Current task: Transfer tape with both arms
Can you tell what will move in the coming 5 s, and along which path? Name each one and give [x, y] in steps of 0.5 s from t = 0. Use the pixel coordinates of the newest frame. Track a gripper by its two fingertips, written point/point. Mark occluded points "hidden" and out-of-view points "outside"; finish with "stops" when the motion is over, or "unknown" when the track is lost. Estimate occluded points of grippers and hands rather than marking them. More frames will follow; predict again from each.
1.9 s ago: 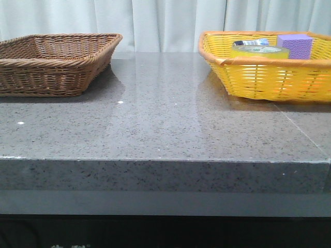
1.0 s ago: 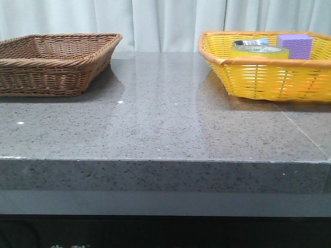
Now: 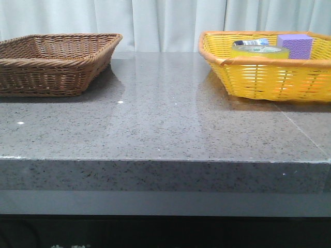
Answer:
robot's right gripper: outside outside outside outside outside [277, 26]/[304, 33] [268, 52]/[291, 58] [272, 59]/[283, 62] [279, 16]/[290, 19] outside outside

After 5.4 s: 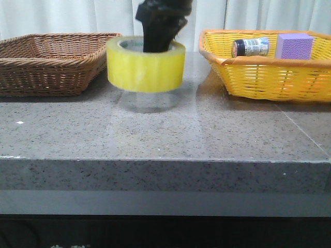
yellow tape roll: [146, 64] [147, 79] [148, 90] [148, 90] [148, 90] [148, 90] [148, 90] [148, 90] [148, 90] [145, 89] [142, 87]
robot's left gripper: outside outside outside outside outside outside outside outside [121, 39]/[124, 49] [140, 92]/[142, 104] [143, 98]/[144, 104]
robot's right gripper: [151, 57]/[157, 54] [152, 78]/[159, 74] [144, 14]/[160, 13] outside outside outside stops

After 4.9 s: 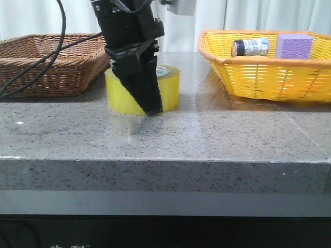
yellow tape roll: [142, 89] [141, 80] [126, 17] [54, 5] [37, 41] [39, 54] [40, 57] [40, 59] stops
robot's left gripper: [142, 97]/[144, 104] [145, 89]/[146, 94] [144, 9]/[148, 14] [64, 4]/[73, 6] [56, 46]/[65, 47] [56, 63]/[70, 64] [50, 28]/[72, 29] outside outside outside outside

